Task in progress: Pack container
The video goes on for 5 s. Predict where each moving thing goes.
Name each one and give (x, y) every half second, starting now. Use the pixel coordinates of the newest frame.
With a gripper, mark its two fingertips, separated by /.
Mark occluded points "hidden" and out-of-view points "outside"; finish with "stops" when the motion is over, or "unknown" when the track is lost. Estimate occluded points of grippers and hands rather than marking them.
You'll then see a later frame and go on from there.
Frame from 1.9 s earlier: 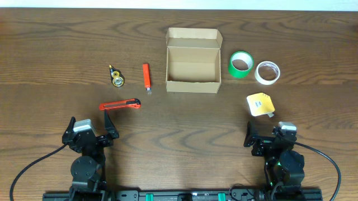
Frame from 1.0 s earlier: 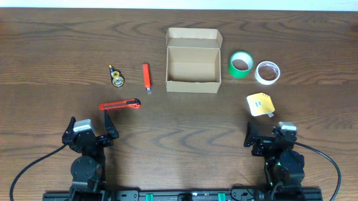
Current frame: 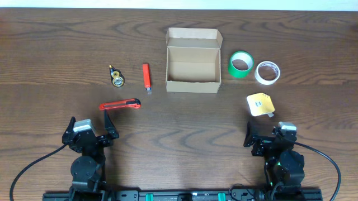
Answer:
green tape roll: (241, 65) (241, 65) (241, 65) (241, 65) (241, 65) (241, 65) (240, 63) (242, 51) (213, 49) (182, 63) (183, 61)
robot's right gripper: (250, 122)/(278, 125) (242, 120)/(260, 126) (237, 115)/(252, 117) (246, 82)/(272, 88) (241, 46)/(269, 46) (240, 56)/(265, 54) (244, 57)/(250, 56) (251, 51)/(251, 51) (221, 36)/(221, 36) (193, 57)/(194, 57) (194, 55)/(195, 55)

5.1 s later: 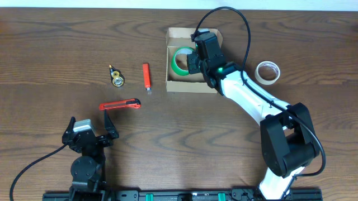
green tape roll: (183, 61) (186, 68) (186, 68) (186, 68) (186, 68) (186, 68) (186, 68) (186, 68) (186, 68) (186, 69) (186, 71)
white tape roll: (267, 73) (267, 73) (267, 73) (267, 73) (267, 73) (267, 73) (256, 63) (208, 23) hidden hidden hidden
robot's right gripper: (194, 55)/(195, 55) (189, 53)/(205, 50) (265, 51)/(284, 55) (257, 70)/(272, 72) (254, 73)/(262, 73) (255, 72)/(258, 73) (257, 55)/(257, 55) (186, 39)/(186, 39) (178, 58)/(178, 58) (176, 61)/(176, 61) (176, 66)/(176, 66)

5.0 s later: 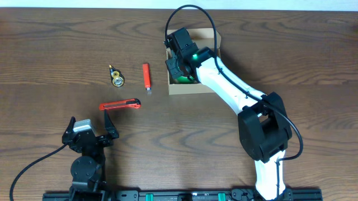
robot's right gripper: (176, 66)/(176, 66) (175, 63)/(175, 63) (176, 65)/(176, 65) (174, 68)/(175, 67) (171, 69)/(177, 67) (209, 44)/(224, 41) (256, 63)/(282, 67) (248, 91)/(274, 96) (247, 99)/(273, 102) stops

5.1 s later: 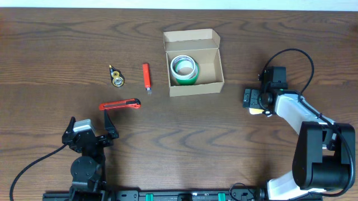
yellow sticky note pack: (260, 103) (259, 103) (259, 93) (240, 67) (189, 44) (186, 52) (183, 60) (181, 63) (181, 62) (181, 64) (183, 67)
robot's right gripper: (247, 100)/(271, 103) (248, 100)/(267, 102) (249, 91)/(268, 94) (236, 52)/(255, 52) (175, 53)/(193, 48) (173, 59)/(190, 56) (169, 59)/(191, 56) (169, 60)/(193, 56) (180, 38)/(183, 38) (180, 48)/(182, 48) (184, 51)/(184, 51)

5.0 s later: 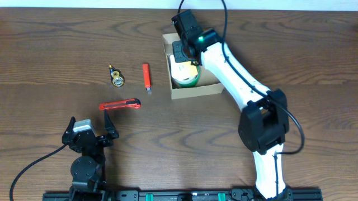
robot's left gripper: (75, 118)/(105, 111) (75, 118)/(105, 111) (75, 118)/(105, 111) (69, 116)/(100, 108) (99, 116)/(125, 114) (70, 87)/(104, 81) (85, 59)/(115, 57) (114, 60)/(140, 61) (133, 67)/(157, 70) (140, 75)/(155, 77) (145, 76)/(150, 76)
robot's right gripper: (186, 52)/(186, 52) (221, 42)/(221, 42) (241, 66)/(241, 66) (227, 75)/(258, 69) stops

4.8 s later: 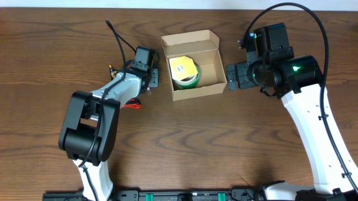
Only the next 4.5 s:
small red stapler: (147, 78) (146, 77) hidden hidden (211, 66) (212, 67) (213, 69) (213, 71) stops
robot's left gripper: (143, 76)/(151, 76) (146, 76)/(149, 76) (145, 41)/(149, 41) (195, 52)/(199, 52) (210, 61)/(213, 60) (215, 64)/(218, 63) (212, 63)/(216, 63) (210, 67)/(217, 66) (209, 68)/(220, 66) (178, 45)/(191, 43)

